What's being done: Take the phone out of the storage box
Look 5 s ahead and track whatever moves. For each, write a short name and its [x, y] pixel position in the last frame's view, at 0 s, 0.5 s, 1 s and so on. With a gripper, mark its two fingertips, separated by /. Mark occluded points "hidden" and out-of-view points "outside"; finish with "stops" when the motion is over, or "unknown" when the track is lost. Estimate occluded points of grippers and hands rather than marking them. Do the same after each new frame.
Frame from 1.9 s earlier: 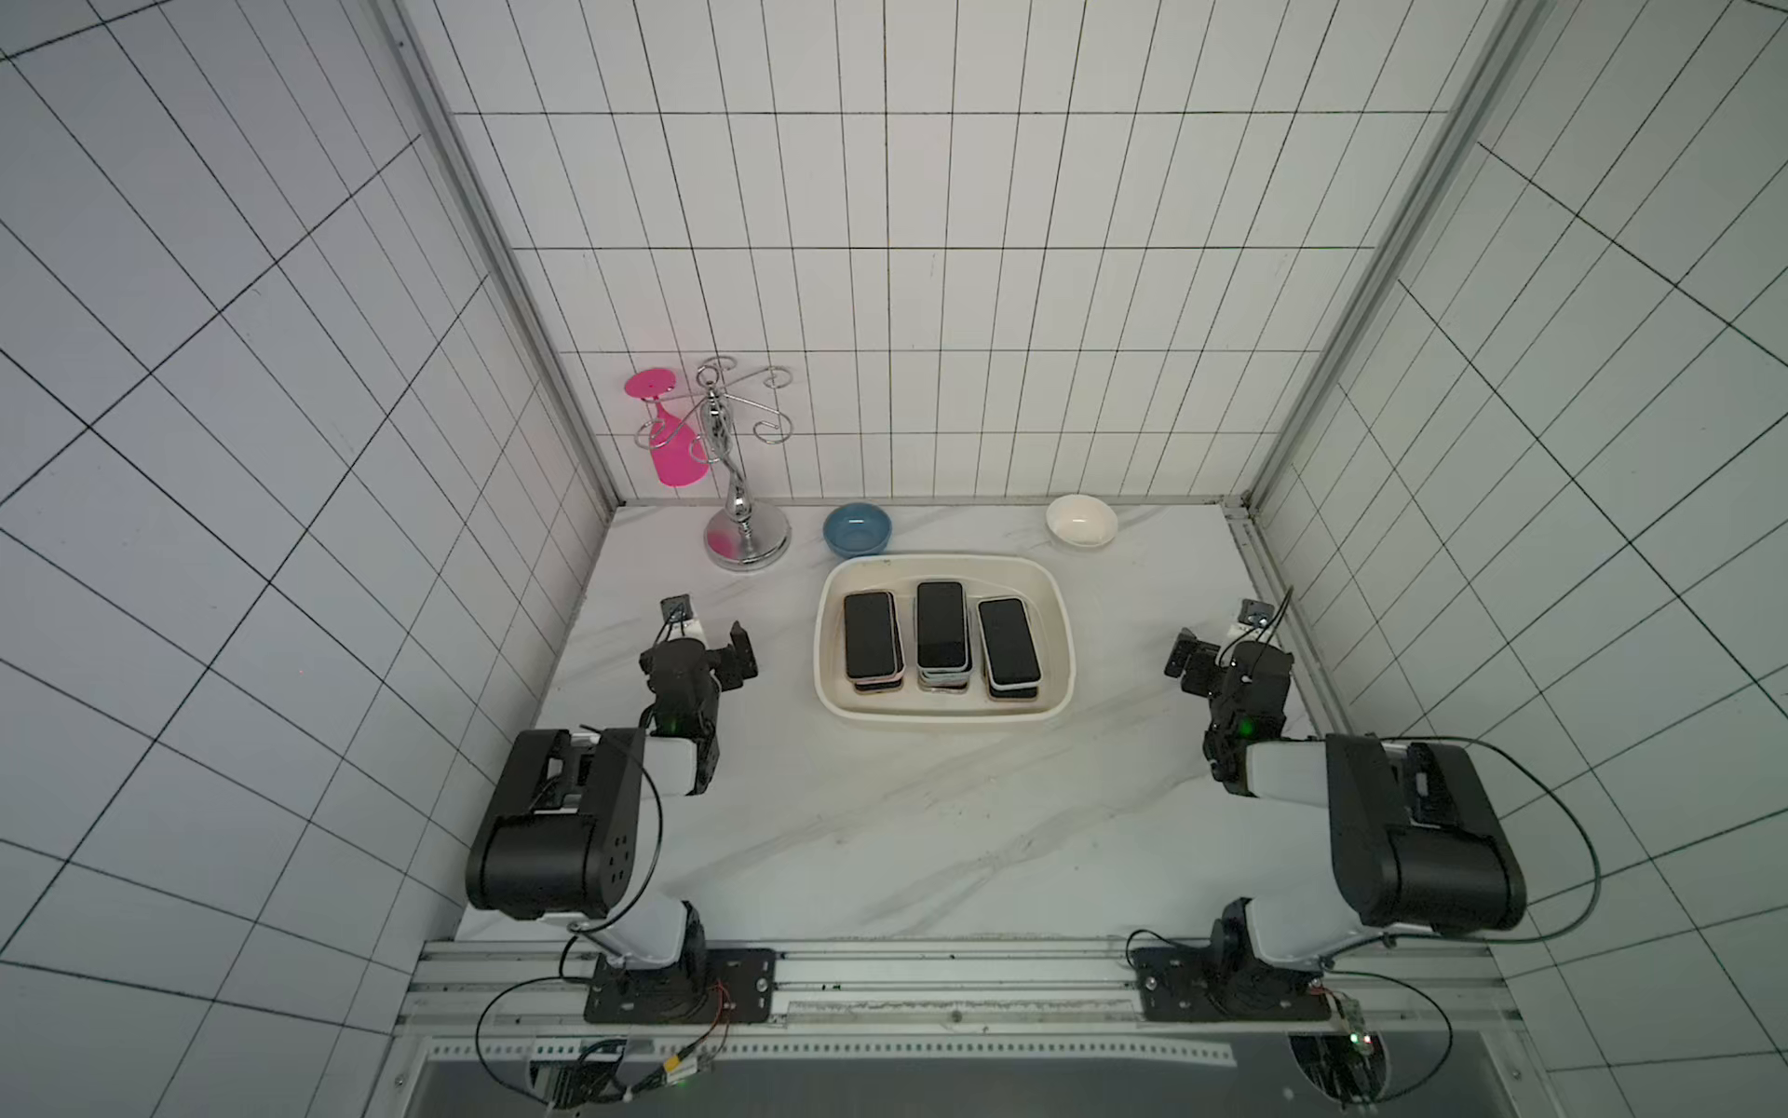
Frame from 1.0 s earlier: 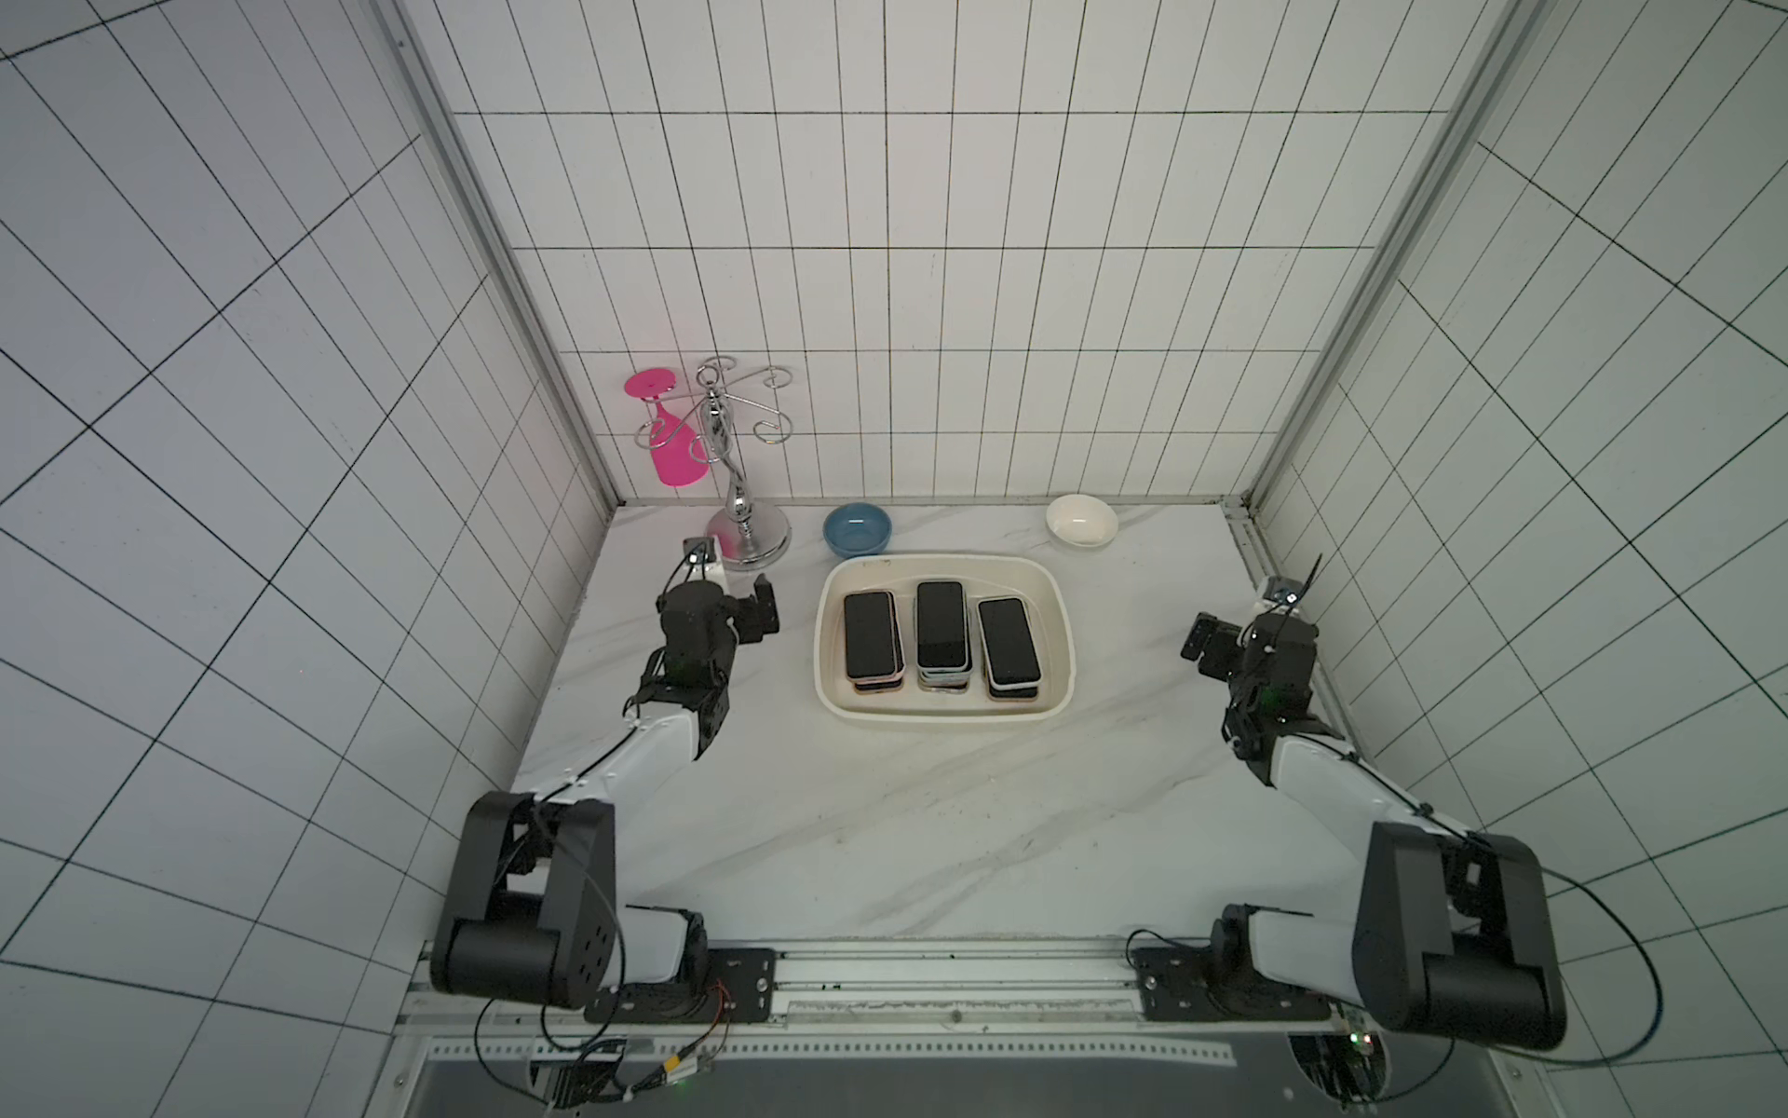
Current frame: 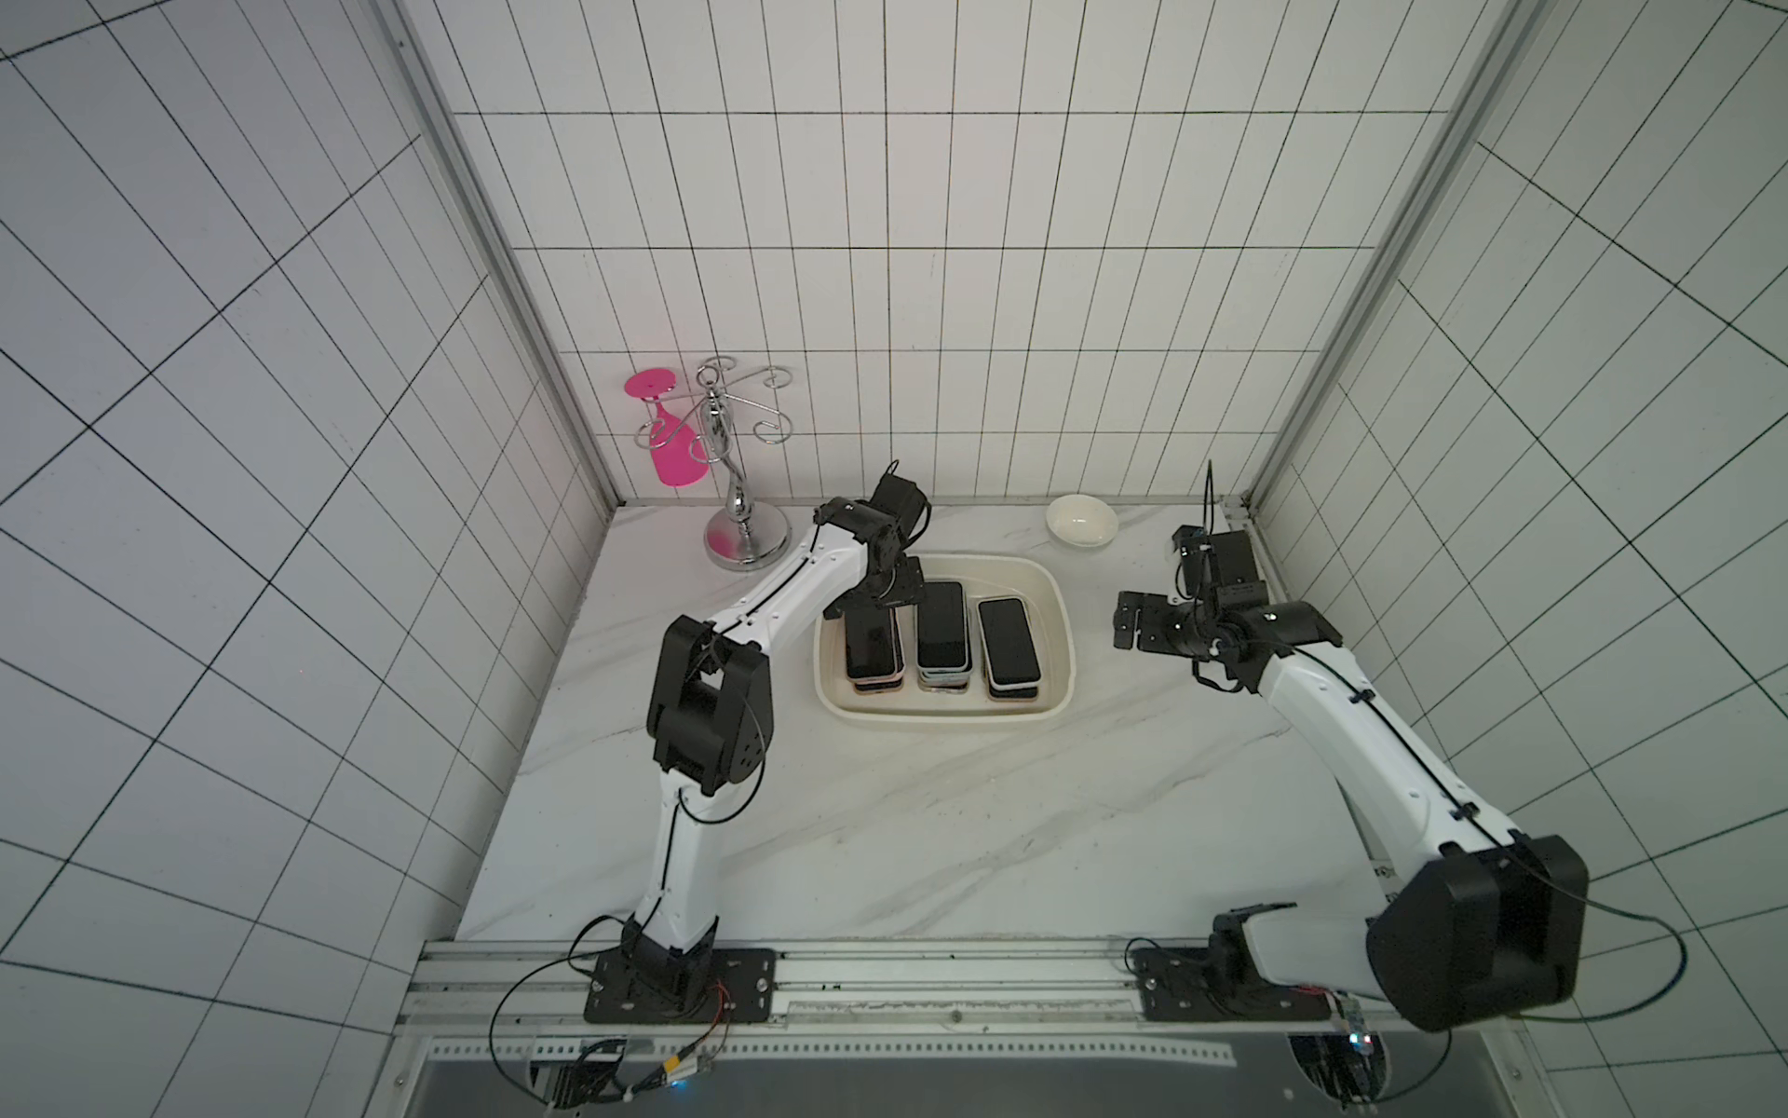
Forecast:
black phone with pink case: [872, 634] [872, 634] [872, 634] [872, 634] [866, 625] [889, 625] [911, 635] [920, 657] [936, 705] [952, 754] [941, 829]
robot's left gripper: [842, 608]/[904, 597] [837, 630]/[898, 619] [837, 645]/[898, 636] [845, 644]/[895, 636] [835, 638]/[883, 632] [875, 626]/[928, 627] [890, 639]/[943, 641] [894, 641]/[947, 643] [896, 645]/[949, 648] [859, 612]/[926, 606] [800, 633]/[868, 619]
robot's right gripper: [1117, 619]/[1190, 627] [1112, 624]/[1184, 632] [1109, 627]/[1181, 634] [1108, 628]/[1179, 635] [1094, 627]/[1162, 636] [1017, 524]/[1052, 545] [947, 554]/[969, 574] [929, 587]/[940, 599] [929, 601]/[932, 605] [982, 632]/[985, 636] [935, 771]/[941, 773]

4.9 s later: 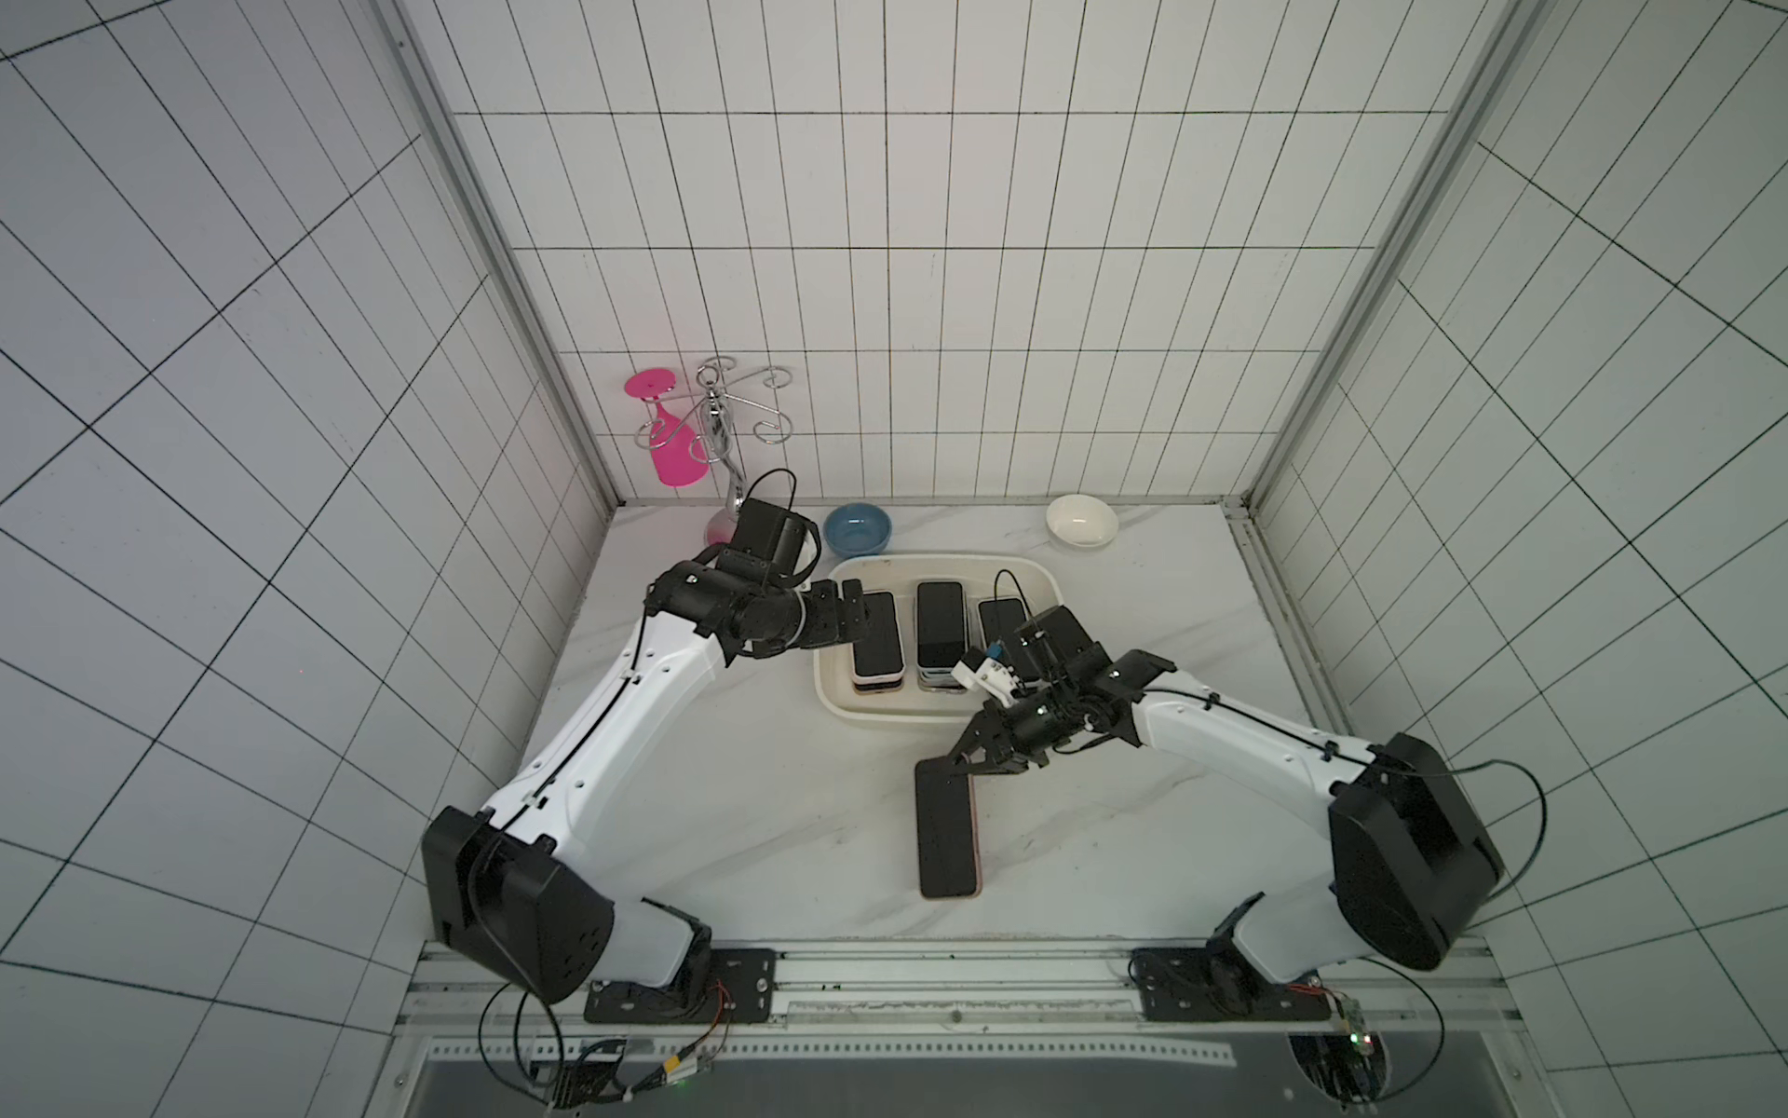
black phone with pink case: [947, 827] [912, 836] stops
robot's left gripper: [800, 632]/[868, 618] [791, 651]/[859, 637] [790, 655]/[858, 640] [814, 655]/[883, 644] [843, 635]/[906, 630] [842, 643]/[903, 637] [852, 649]/[900, 644] [842, 624]/[893, 621] [858, 642]/[911, 645] [872, 658]/[924, 663] [872, 659]/[935, 665]
robot's right gripper: [944, 767]/[950, 769] [907, 787]/[914, 789] [908, 776]/[926, 783] [939, 772]/[967, 784] [988, 730]/[1028, 740] [993, 733]/[1034, 742] [994, 735]/[1033, 743] [1005, 678]/[1043, 689] [952, 561]/[973, 581] [910, 597]/[928, 614] [902, 623]/[905, 627]

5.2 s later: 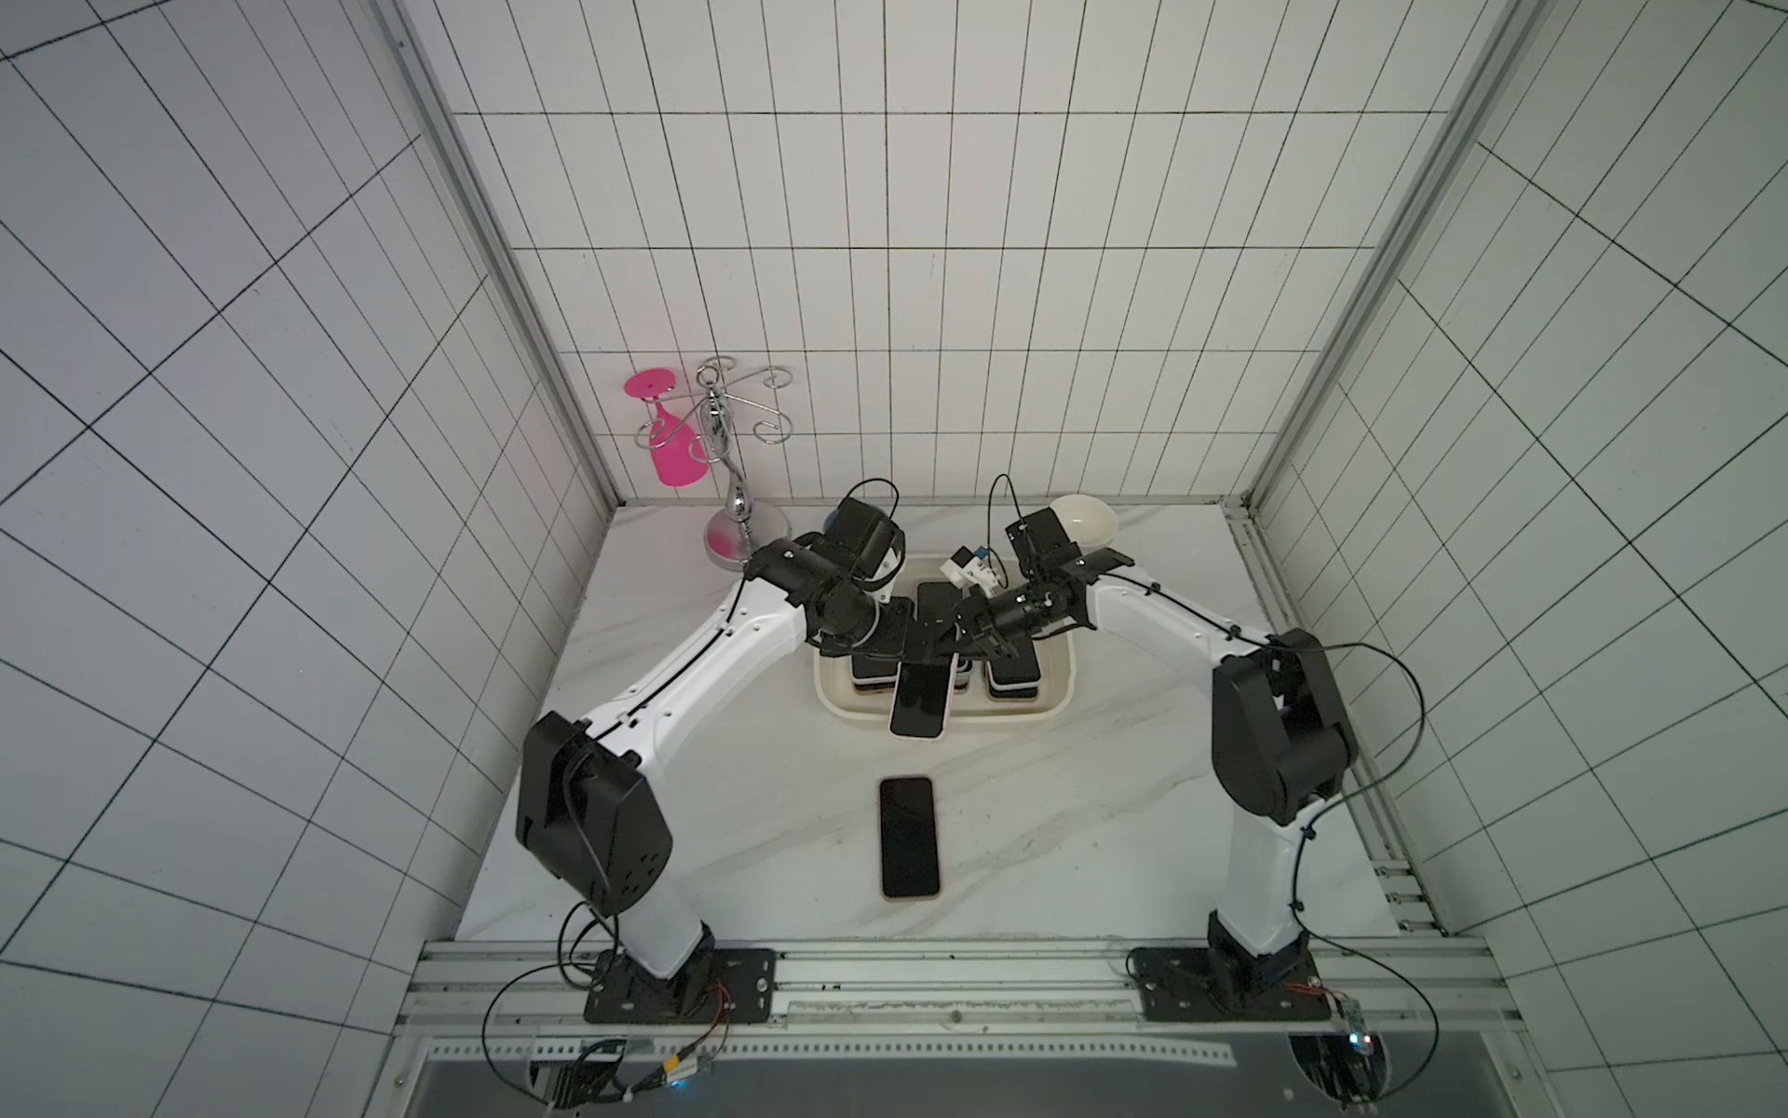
black phone with pink case: [925, 676] [995, 783] [972, 822] [970, 822] [974, 822] [982, 828] [986, 830] [982, 832] [969, 833] stops
robot's left gripper: [868, 645]/[935, 648] [836, 606]/[903, 599] [831, 626]/[898, 618] [829, 629]/[896, 622] [833, 635]/[900, 629] [836, 646]/[903, 642] [835, 651]/[903, 647] [835, 649]/[902, 645] [834, 652]/[901, 649] [839, 656]/[904, 653] [846, 632]/[909, 629]
robot's right gripper: [926, 648]/[930, 651] [988, 751]/[993, 753] [965, 793]/[971, 794] [955, 792]/[972, 795] [960, 793]/[984, 798] [974, 797]/[1011, 802] [1017, 812]/[1052, 819] [1000, 823]/[1021, 828] [976, 825]/[1002, 830] [964, 825]/[995, 832] [980, 788]/[1018, 791]

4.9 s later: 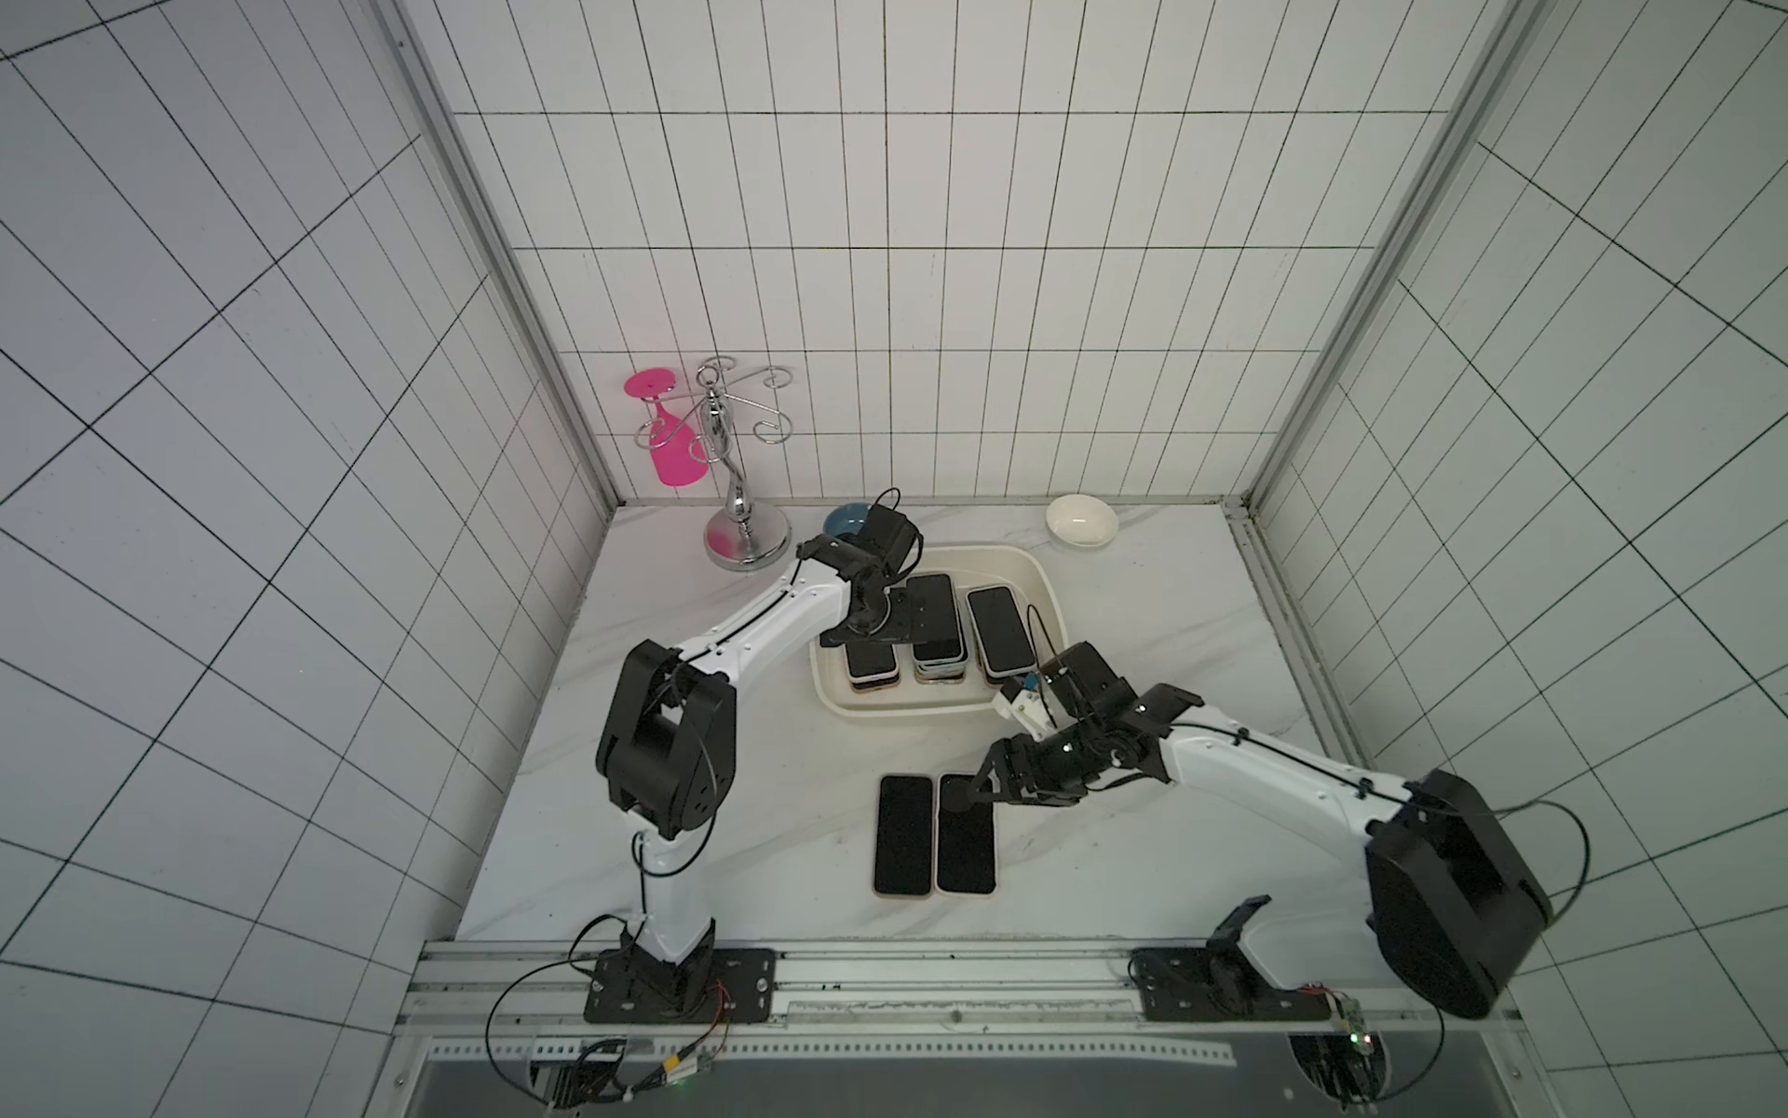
black phone with pink case: [869, 640] [869, 639] [869, 638] [866, 623] [894, 627] [912, 634] [935, 656] [988, 737] [1034, 818] stops
robot's left gripper: [848, 636]/[913, 632] [835, 638]/[895, 634] [840, 652]/[895, 648] [845, 635]/[893, 633] [866, 629]/[918, 633] [886, 650]/[939, 657] [890, 655]/[952, 663] [834, 585]/[902, 578] [844, 607]/[909, 598] [843, 614]/[908, 606] [846, 625]/[912, 620]
robot's right gripper: [970, 796]/[1007, 800] [1009, 784]/[1049, 789] [1013, 784]/[1053, 788] [1014, 754]/[1052, 760] [1004, 572]/[1028, 591] [929, 596]/[951, 616] [921, 619]/[925, 623] [1023, 711]/[1028, 715] [1032, 793]/[1039, 796] [1015, 799]/[1036, 806] [1032, 781]/[1068, 800]

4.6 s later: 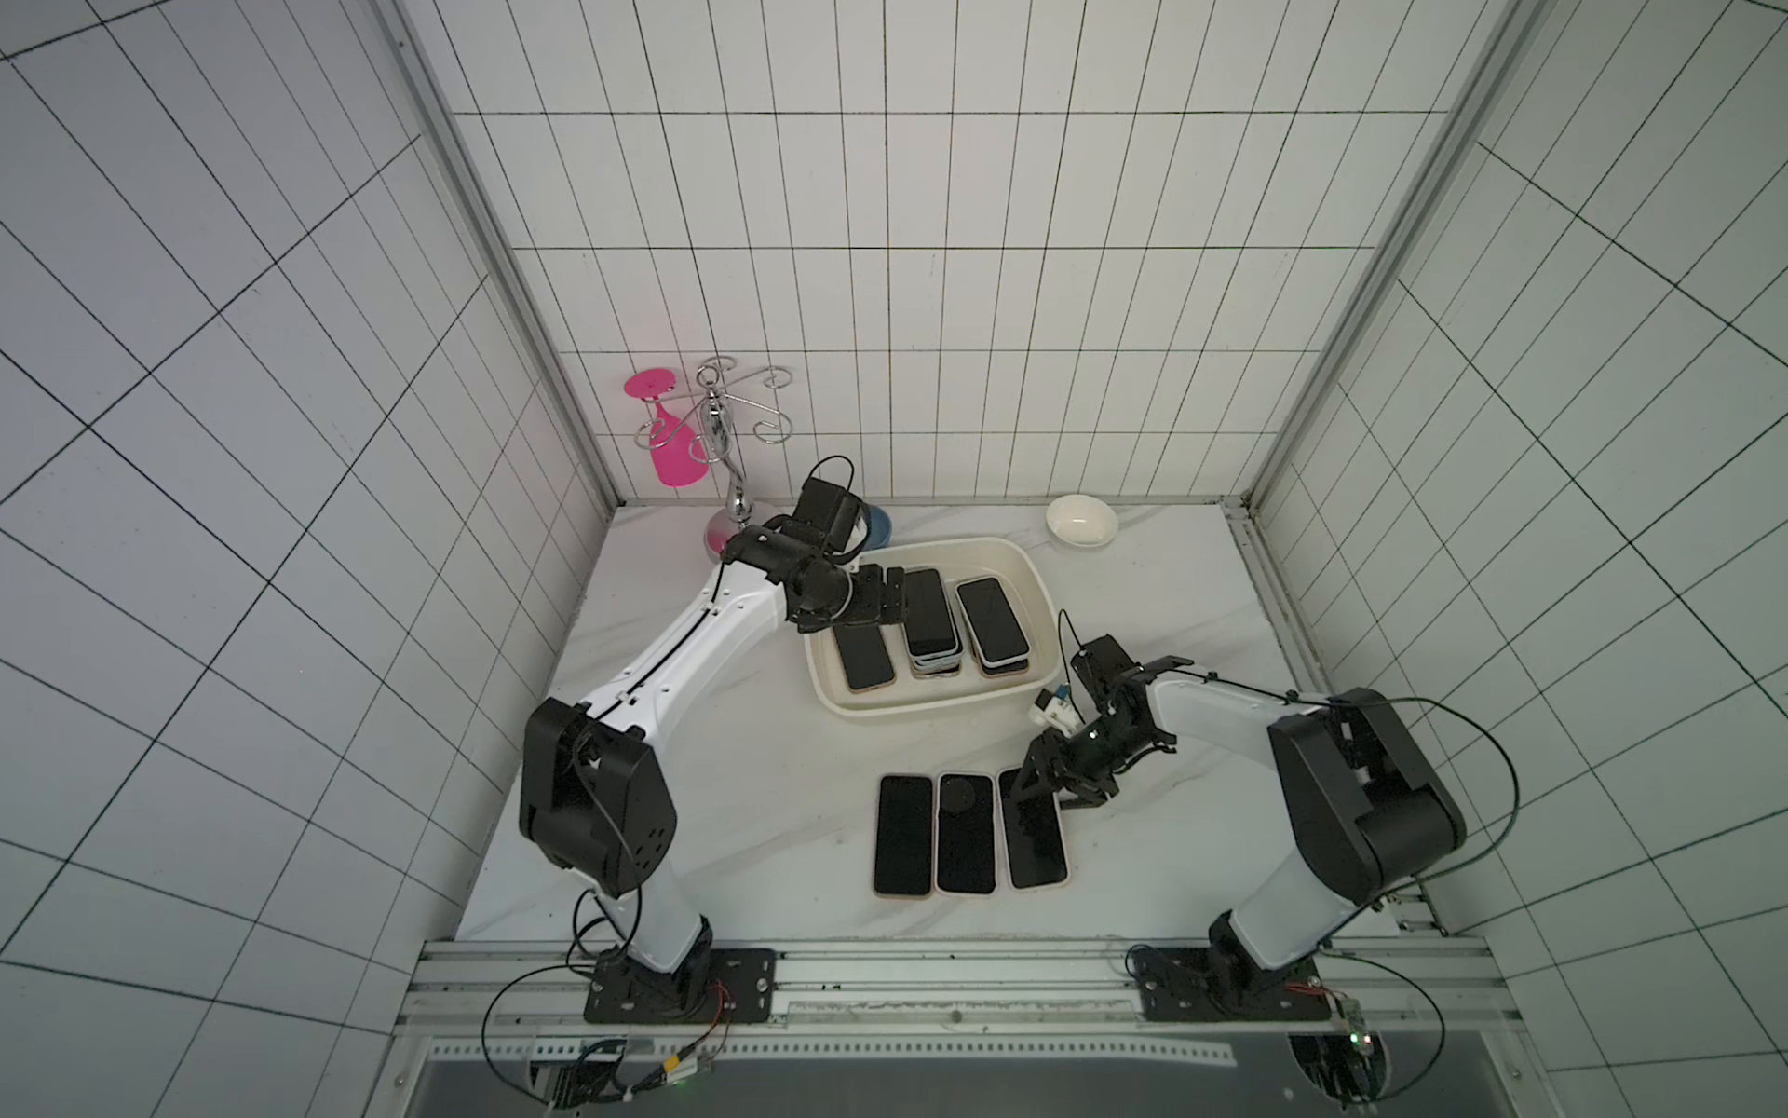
black phone with pink case: [863, 646] [863, 646] [863, 646] [863, 646] [863, 646] [863, 646] [862, 645] [858, 642] [861, 638] [886, 628] [910, 619]
robot's left gripper: [843, 617]/[908, 609] [848, 628]/[913, 623] [850, 634]/[916, 631] [851, 642]/[916, 640] [829, 638]/[890, 629] [831, 660]/[890, 647] [834, 660]/[889, 650] [835, 651]/[881, 646] [836, 644]/[883, 642] [842, 616]/[891, 619] [888, 621]/[939, 628]
robot's right gripper: [1013, 797]/[1041, 808] [1039, 786]/[1073, 805] [1030, 803]/[1057, 820] [1026, 804]/[1059, 823] [1032, 751]/[1071, 767] [1035, 758]/[1075, 773] [1035, 760]/[1074, 774] [1035, 760]/[1073, 774] [1033, 737]/[1070, 751] [1031, 626]/[1064, 645] [985, 560]/[1008, 583]

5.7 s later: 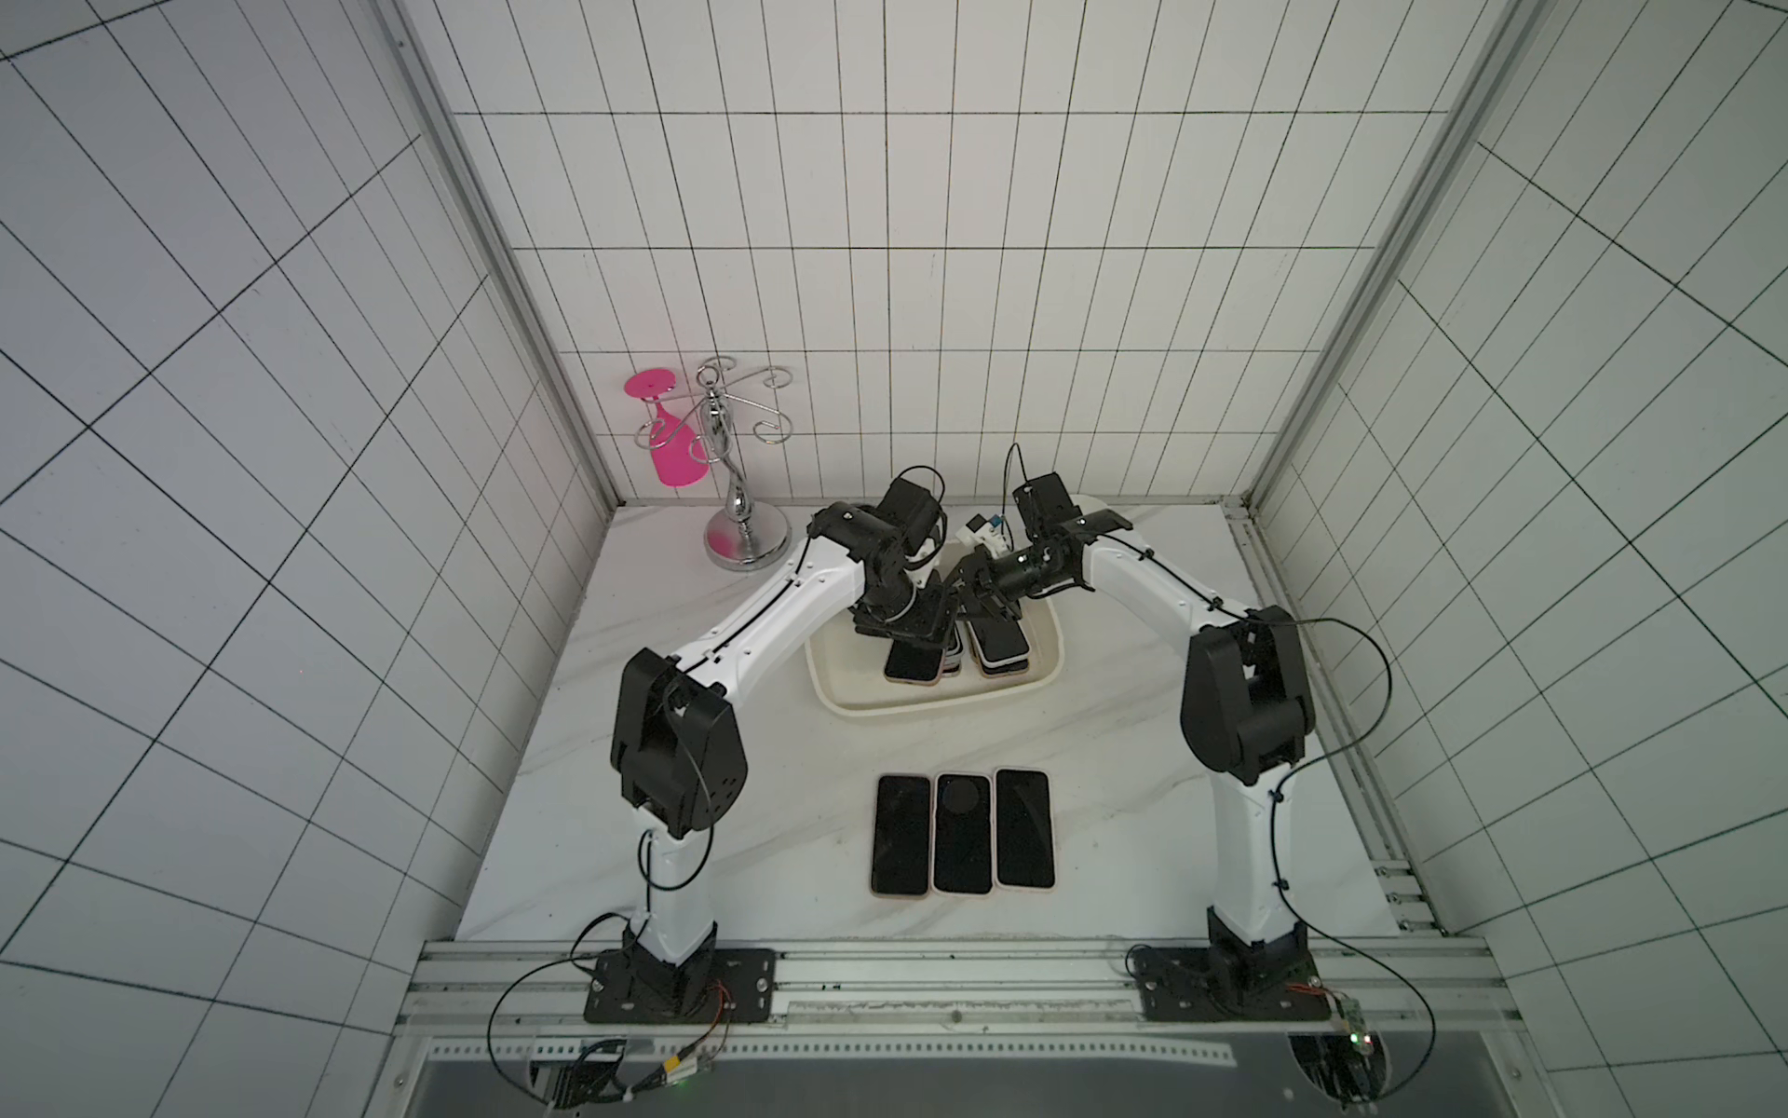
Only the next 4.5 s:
black phone with pink case: [919, 629] [1003, 682] [1072, 772] [1090, 826] stops
robot's left gripper: [900, 634]/[950, 642] [883, 603]/[947, 601] [875, 585]/[937, 579] [871, 600]/[933, 593] [866, 605]/[929, 599] [859, 611]/[923, 605] [845, 618]/[910, 612] [831, 622]/[896, 611] [830, 632]/[894, 621] [827, 636]/[892, 625]
robot's right gripper: [928, 603]/[940, 614] [1006, 632]/[1010, 636] [1103, 763]/[1111, 765] [1079, 790]/[1088, 791] [1066, 780]/[1099, 790] [1059, 789]/[1106, 811] [1093, 690]/[1150, 706] [1003, 612]/[1062, 599] [982, 629]/[1036, 612] [975, 639]/[1028, 622]

